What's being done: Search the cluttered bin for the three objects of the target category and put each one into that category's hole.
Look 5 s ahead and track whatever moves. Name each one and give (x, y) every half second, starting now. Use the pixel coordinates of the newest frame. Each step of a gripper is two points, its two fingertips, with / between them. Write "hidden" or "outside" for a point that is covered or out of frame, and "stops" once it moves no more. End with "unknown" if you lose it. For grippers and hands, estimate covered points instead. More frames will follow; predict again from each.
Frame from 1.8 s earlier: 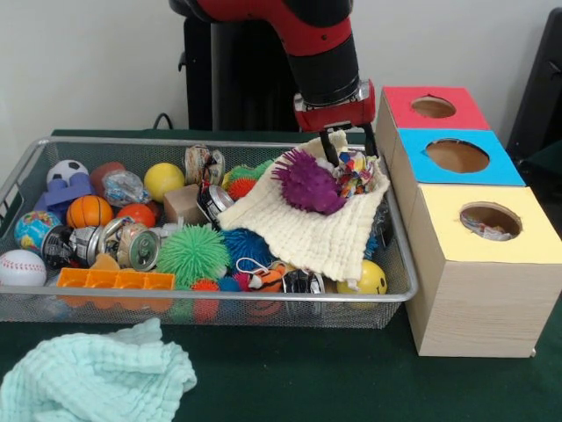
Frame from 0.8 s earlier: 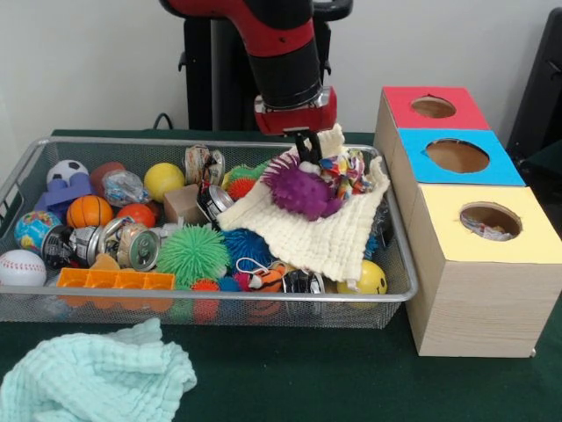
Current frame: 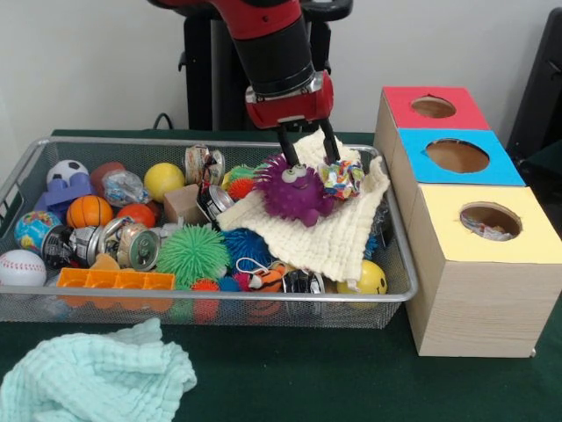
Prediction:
crumpled multicolored paper: (342, 178) (341, 177) (343, 178) (344, 176) (341, 175) (342, 175) (330, 175) (325, 156) (307, 155) (285, 155) (284, 156)
purple spiky rubber toy: (295, 191) (298, 190) (301, 188) (301, 188) (305, 186) (305, 186) (299, 187) (306, 186) stops
gripper: (325, 162)/(296, 167) (333, 161)/(304, 167) (342, 160)/(312, 166) (361, 157)/(331, 165) (382, 152)/(356, 160) (368, 163)/(368, 163) (365, 162)/(334, 167) (337, 163)/(306, 165) (323, 171)/(291, 173) (306, 180)/(284, 182) (296, 183)/(296, 183)

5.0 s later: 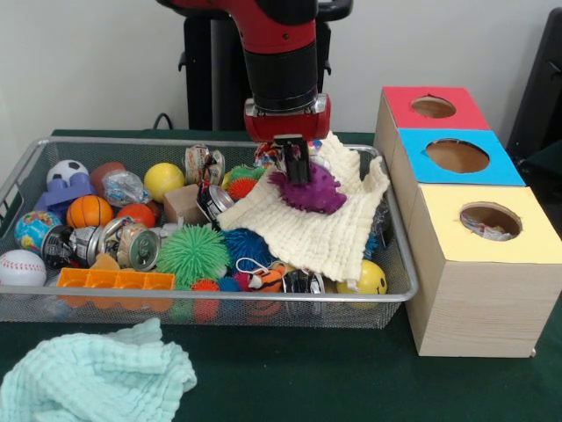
crumpled multicolored paper: (284, 156) (273, 162) (273, 160) (269, 167) (268, 184) (279, 193) stops
purple spiky rubber toy: (308, 187) (311, 186) (310, 187) (311, 187) (317, 173) (325, 186) (319, 187) stops
gripper: (296, 183)/(296, 183) (312, 181)/(282, 183) (299, 179)/(298, 179) (299, 179)/(299, 179) (317, 146)/(317, 146) (346, 86)/(346, 86) (363, 77)/(329, 85) (348, 92)/(313, 98) (311, 128)/(275, 132) (275, 160)/(239, 163) (271, 181)/(237, 184)

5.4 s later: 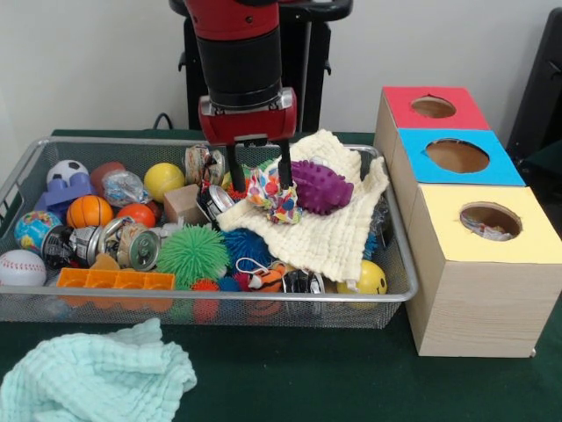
gripper: (276, 188)/(242, 192) (294, 184)/(260, 190) (314, 179)/(281, 186) (336, 185)/(305, 193) (319, 186)/(289, 193) (291, 182)/(260, 187) (278, 184)/(246, 188) (273, 191)/(242, 195) (256, 195)/(225, 199) (286, 172)/(255, 177) (315, 159)/(284, 165)

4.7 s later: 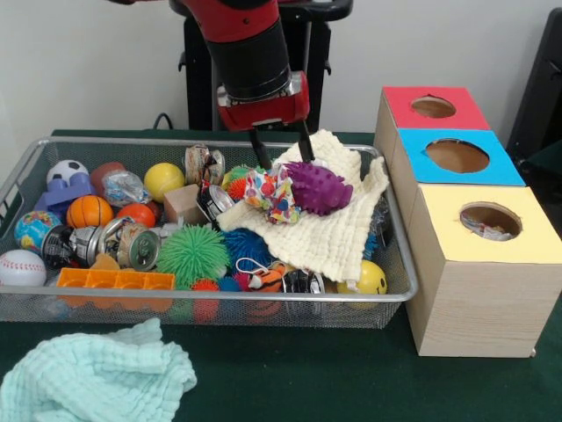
crumpled multicolored paper: (272, 194) (272, 195) (271, 196) (268, 199) (265, 203) (263, 203) (263, 202) (263, 201) (262, 200) (267, 198) (267, 198)
purple spiky rubber toy: (317, 188) (317, 188) (316, 188) (313, 190) (309, 190) (304, 190) (300, 190) (304, 190) (314, 188) stops
gripper: (297, 164)/(266, 170) (317, 161)/(287, 167) (315, 177)/(286, 183) (305, 187)/(276, 194) (299, 190)/(271, 196) (293, 185)/(264, 191) (281, 187)/(251, 193) (273, 198)/(241, 203) (255, 208)/(222, 211) (251, 208)/(218, 212) (258, 211)/(225, 215)

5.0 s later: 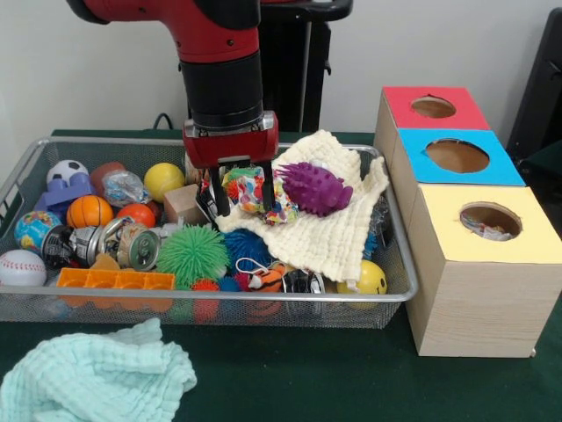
crumpled multicolored paper: (267, 198) (265, 196) (267, 195) (269, 195) (269, 195) (267, 196) (261, 197) (257, 172) (260, 133) (296, 104) (392, 86)
gripper: (258, 211)/(225, 215) (269, 212)/(235, 217) (275, 213)/(242, 218) (285, 211)/(253, 217) (293, 201)/(262, 207) (273, 199)/(273, 199) (265, 195)/(265, 195) (262, 165)/(262, 165) (263, 127)/(263, 127) (288, 91)/(288, 91) (400, 68)/(400, 68)

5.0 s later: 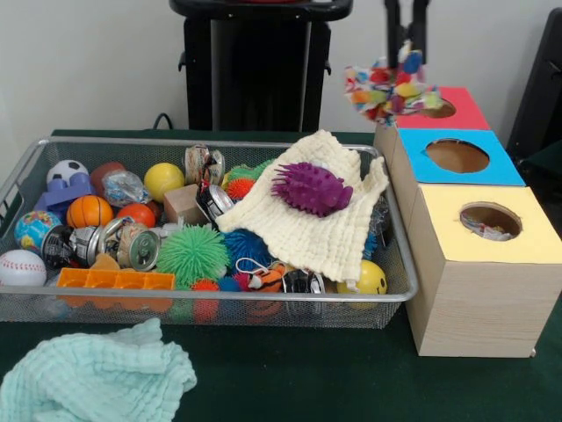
crumpled multicolored paper: (392, 86) (488, 76) (482, 133) (449, 185) (438, 195) (446, 190) (456, 188) (480, 180) (503, 172) (488, 181) (478, 186)
gripper: (411, 65)/(411, 65) (504, 55)/(504, 55) (488, 122)/(488, 122) (452, 174)/(452, 174) (451, 174)/(451, 174) (455, 168)/(455, 168) (464, 166)/(464, 166) (492, 155)/(492, 155) (512, 153)/(512, 153) (493, 160)/(493, 160) (476, 179)/(476, 179)

